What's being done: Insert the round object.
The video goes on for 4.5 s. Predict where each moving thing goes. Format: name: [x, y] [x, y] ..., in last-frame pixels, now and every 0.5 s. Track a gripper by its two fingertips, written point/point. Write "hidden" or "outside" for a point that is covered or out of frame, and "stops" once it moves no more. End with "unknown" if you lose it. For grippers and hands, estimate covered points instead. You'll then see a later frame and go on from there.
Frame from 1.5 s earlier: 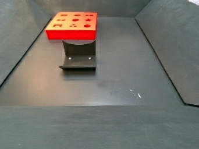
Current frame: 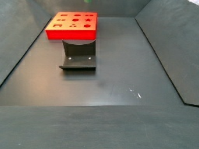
green cylindrical peg: [88, 1] [83, 2] [78, 3] [78, 7] [75, 8] [74, 9] [75, 10] [76, 12] [77, 13] [78, 15]
robot gripper: outside outside outside [74, 0]/[82, 1] [71, 3]/[79, 4] [70, 5]/[78, 6] [70, 6]/[78, 8] [72, 8]/[80, 10] [73, 11]/[80, 12] [74, 13]/[81, 14]

